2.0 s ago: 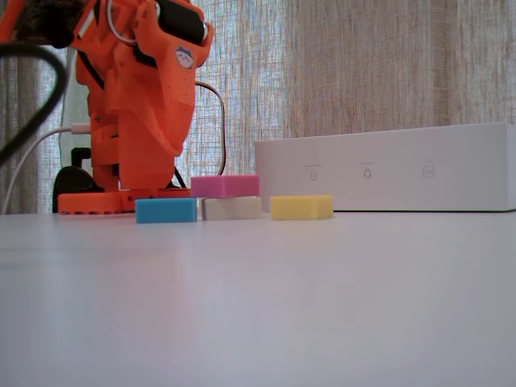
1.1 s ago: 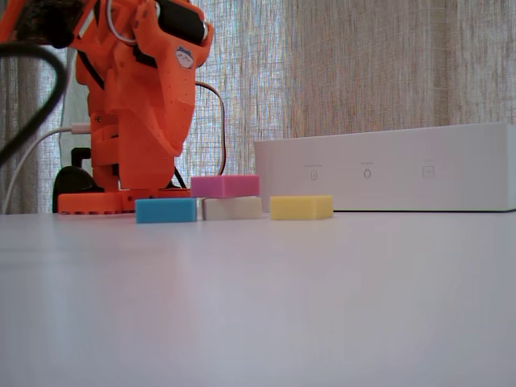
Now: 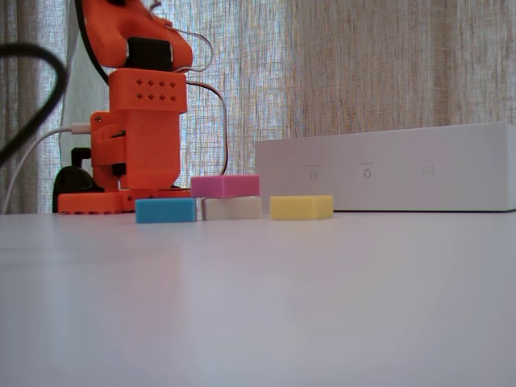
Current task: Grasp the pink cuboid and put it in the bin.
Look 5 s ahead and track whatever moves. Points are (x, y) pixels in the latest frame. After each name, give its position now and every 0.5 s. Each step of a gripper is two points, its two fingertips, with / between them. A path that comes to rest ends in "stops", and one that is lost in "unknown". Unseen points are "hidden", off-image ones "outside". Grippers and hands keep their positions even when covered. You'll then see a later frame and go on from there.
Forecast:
pink cuboid: (225, 186) (225, 186) (225, 186) (225, 186) (225, 186) (225, 186) (225, 186) (221, 186) (262, 153) (335, 97) (347, 140)
orange gripper: outside (218, 3)/(289, 0) (199, 103)/(276, 89) (186, 156)/(257, 146) (194, 170)/(254, 167) (196, 180)/(251, 179) (197, 184)/(247, 185) (199, 185)/(241, 189) (243, 155)/(281, 153) (316, 104)/(352, 92) (325, 138)/(367, 131)

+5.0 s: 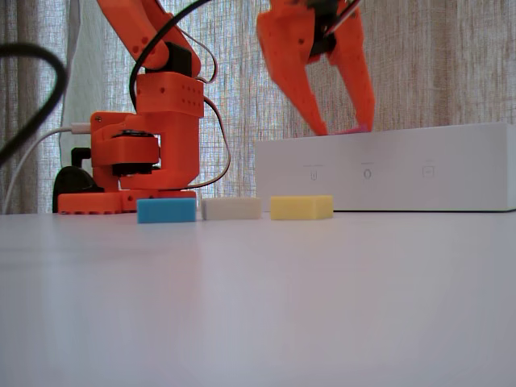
orange gripper: (325, 138)/(367, 131) (318, 123)/(400, 70) (249, 93)/(290, 20) (215, 121)/(234, 70) (211, 148)/(218, 133) (210, 148)/(212, 143) stops

